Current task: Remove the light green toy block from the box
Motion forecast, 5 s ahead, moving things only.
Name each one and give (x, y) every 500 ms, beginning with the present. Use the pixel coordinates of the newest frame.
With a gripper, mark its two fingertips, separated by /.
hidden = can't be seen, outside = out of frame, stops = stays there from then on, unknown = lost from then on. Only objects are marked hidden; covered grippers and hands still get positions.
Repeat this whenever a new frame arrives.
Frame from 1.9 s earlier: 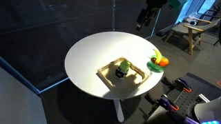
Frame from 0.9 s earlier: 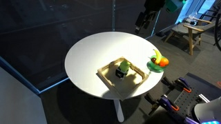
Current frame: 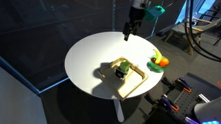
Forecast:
gripper: (134, 35)/(126, 40) (129, 40)/(121, 46) (128, 46)/(121, 52) (129, 50)/(121, 56) (129, 50)/(121, 56) (129, 52)/(121, 58) (127, 56)/(120, 61) (128, 59)/(120, 64) (128, 60)/(121, 66) (127, 63)/(123, 67) (127, 62)/(123, 65)

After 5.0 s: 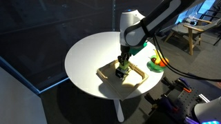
light green toy block: (124, 65) (128, 61) (133, 57) (136, 56) (138, 55) (139, 54) (137, 56) (135, 57) (133, 58) stops
gripper: (127, 62)/(123, 65) (131, 58)/(126, 61) (136, 55)/(132, 58) (141, 53)/(137, 55) (143, 54)/(139, 56) (142, 53)/(138, 55) (138, 53)/(134, 55) (135, 54)/(131, 56) (136, 53)/(130, 57) (133, 52)/(126, 56) (132, 51)/(126, 56)

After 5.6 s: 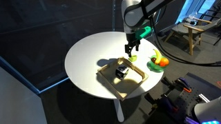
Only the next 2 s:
gripper: (137, 51)/(130, 57) (140, 49)/(134, 55) (142, 44)/(134, 50) (141, 40)/(132, 46) (140, 41)/(131, 45)

